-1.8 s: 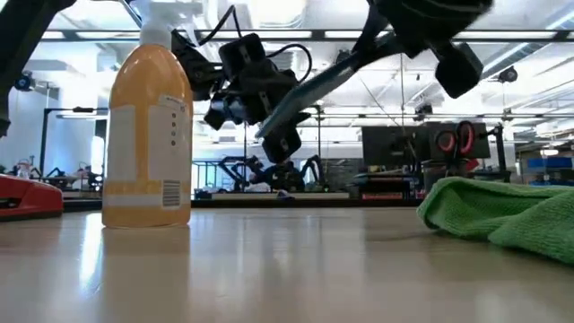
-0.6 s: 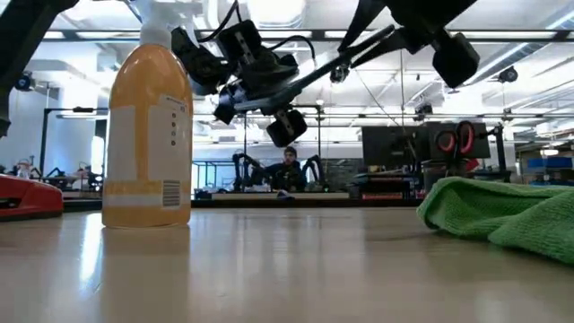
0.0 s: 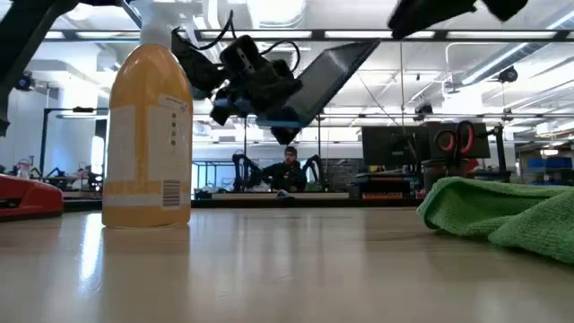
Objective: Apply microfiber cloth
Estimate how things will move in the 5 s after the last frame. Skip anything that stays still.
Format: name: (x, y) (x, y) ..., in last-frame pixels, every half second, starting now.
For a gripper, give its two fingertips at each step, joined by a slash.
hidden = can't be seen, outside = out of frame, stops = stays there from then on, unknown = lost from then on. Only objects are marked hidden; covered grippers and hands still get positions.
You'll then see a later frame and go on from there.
black tablet: (319, 84) (336, 70) (343, 74) (345, 72) (346, 71) (347, 70) (349, 71) (357, 81) (368, 93) (369, 99) (364, 109)
left gripper: (303, 83)/(298, 116) (319, 71)/(312, 100) (326, 74)/(316, 101) (330, 70)/(317, 97) (333, 68)/(318, 95) (333, 67)/(318, 95) (327, 64)/(325, 90) (306, 50)/(321, 74) (254, 32)/(273, 56) (180, 20)/(205, 50) (166, 35)/(172, 62)
right gripper: (389, 25)/(395, 38) (418, 77)/(424, 85) (388, 34)/(392, 51) (381, 22)/(384, 35) (375, 14)/(379, 24) (374, 13)/(377, 21) (374, 14)/(376, 22) (377, 22)/(379, 30) (381, 34)/(384, 41) (375, 41)/(381, 47) (355, 54)/(373, 54)

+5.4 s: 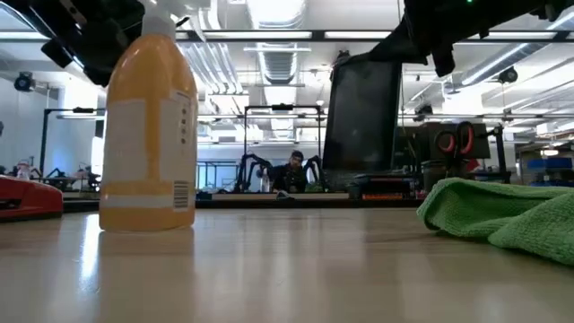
orange spray bottle: (151, 118) (175, 109) (236, 102) (297, 97) (331, 87) (338, 84) (342, 84) (353, 90) (368, 106) (374, 113) (374, 113)
black tablet: (362, 113) (364, 114) (365, 115) (386, 118) (409, 123) (417, 128) (422, 131) (431, 133) (434, 131) (428, 123) (424, 111)
left gripper: (166, 59)/(170, 76) (184, 85)/(187, 97) (224, 109)/(226, 118) (267, 127)/(267, 134) (271, 160)/(268, 165) (227, 151)/(221, 159) (271, 146)/(263, 161) (364, 148)/(352, 169) (396, 95)/(388, 124) (361, 26)/(366, 60) (306, 14)/(321, 44)
right gripper: (350, 58)/(370, 59) (352, 57)/(370, 59) (352, 57)/(370, 59) (370, 63)/(387, 64) (387, 68)/(399, 70) (393, 72)/(402, 75) (397, 75)/(406, 79) (404, 77)/(413, 82) (408, 74)/(418, 79) (407, 64)/(416, 68) (404, 50)/(413, 55)

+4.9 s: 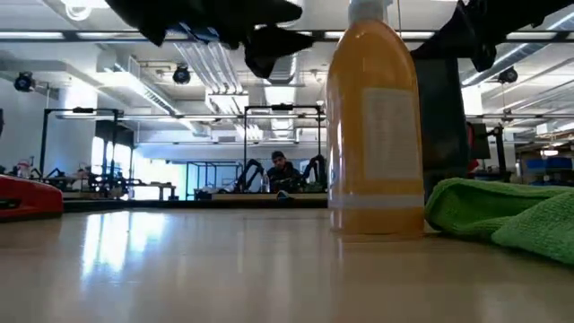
orange spray bottle: (374, 113) (374, 113) (380, 112) (393, 113) (398, 114) (401, 114) (404, 113) (409, 111) (415, 109) (423, 106) (432, 106)
green microfiber cloth: (515, 218) (515, 218) (517, 218) (519, 218) (518, 218) (519, 218) (519, 217) (520, 217) (521, 217) (527, 214) (534, 213)
left gripper: (303, 11)/(316, 40) (328, 14)/(342, 45) (353, 11)/(363, 42) (371, 5)/(378, 36) (385, 0)/(391, 27) (389, 0)/(394, 24) (392, 0)/(398, 20) (399, 0)/(403, 16) (409, 0)/(409, 9) (412, 0)/(411, 2) (410, 1)/(408, 4)

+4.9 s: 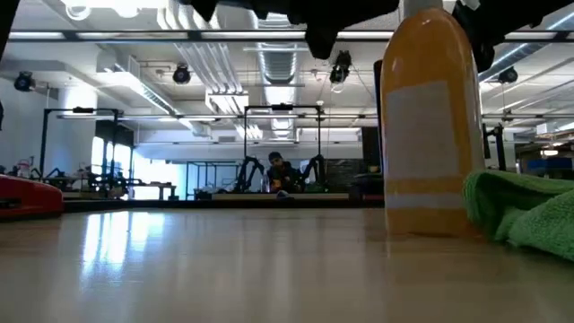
orange spray bottle: (430, 107) (438, 103) (471, 94) (483, 90) (483, 90) (483, 90) (476, 91) (444, 95) (413, 100) (375, 106) (363, 108)
black tablet: (422, 118) (424, 119) (434, 121) (453, 123) (471, 124) hidden hidden hidden hidden (559, 136) (531, 100)
green microfiber cloth: (532, 214) (542, 212) (569, 205) (572, 202) (572, 202) (572, 202) (570, 202) (561, 205) (551, 208) (545, 210) (539, 211)
left gripper: (407, 0)/(405, 0) (420, 3)/(417, 21) (417, 0)/(415, 12) (386, 0)/(389, 2) (357, 0)/(365, 8) (304, 5)/(317, 25) (290, 26)/(303, 46) (285, 29)/(299, 50) (281, 33)/(295, 53) (280, 33)/(299, 59) (288, 11)/(317, 41)
right gripper: (410, 56)/(418, 60) (413, 57)/(421, 61) (423, 57)/(431, 62) (441, 57)/(449, 62) (462, 57)/(470, 62) (481, 55)/(489, 59) (492, 54)/(499, 59) (527, 64)/(533, 71) (563, 74)/(567, 83) (534, 66)/(543, 71) (495, 47)/(506, 46)

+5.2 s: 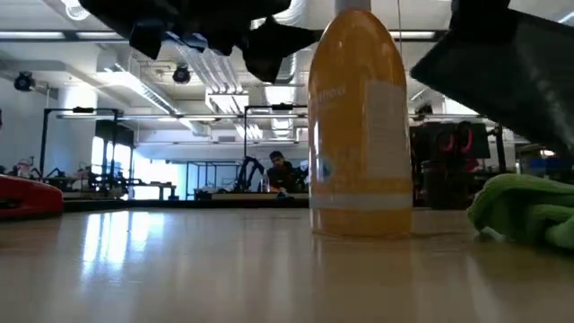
orange spray bottle: (359, 109) (359, 109) (359, 109) (373, 107) (379, 109) stops
black tablet: (520, 86) (464, 109) (452, 107) (454, 108) (457, 109) (443, 98) (441, 97) (424, 74) (407, 50) (399, 35) (392, 22)
left gripper: (291, 3)/(324, 34) (306, 4)/(334, 39) (341, 0)/(359, 31) (358, 0)/(372, 28) (363, 0)/(374, 24) (369, 0)/(377, 14) (373, 0)/(379, 10) stops
right gripper: (480, 39)/(491, 36) (413, 54)/(424, 49) (404, 48)/(416, 45) (409, 50)/(421, 46) (412, 51)/(425, 47) (403, 41)/(416, 37) (402, 40)/(414, 36) (393, 16)/(405, 14) (385, 0)/(398, 0) outside outside

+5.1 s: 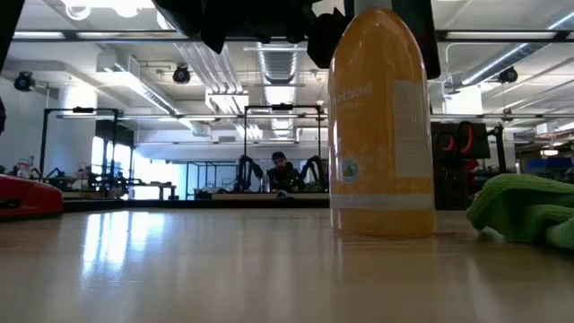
orange spray bottle: (380, 109) (383, 108) (391, 109) (396, 110) (395, 110) (399, 105) (405, 99) (405, 99) (407, 99) (415, 100) (415, 100)
black tablet: (391, 20) (393, 22) (408, 45) (420, 65) (423, 67) (426, 69) (429, 69) (430, 70) (430, 70) (428, 62) (416, 41)
left gripper: (375, 0)/(380, 9) (378, 0)/(382, 7) (385, 0)/(388, 6) (387, 0)/(390, 7) (383, 0)/(388, 8) (372, 0)/(383, 10) (367, 0)/(381, 6) (383, 0)/(393, 2) (398, 0)/(406, 6) (411, 0)/(416, 2) (411, 0)/(416, 2)
right gripper: outside outside (391, 2)/(404, 0) (393, 7)/(405, 4) (394, 11)/(407, 7) (395, 13)/(408, 9) (397, 14)/(410, 10) (398, 14)/(411, 11) (399, 14)/(411, 11) (398, 10)/(410, 7) (391, 0)/(404, 0)

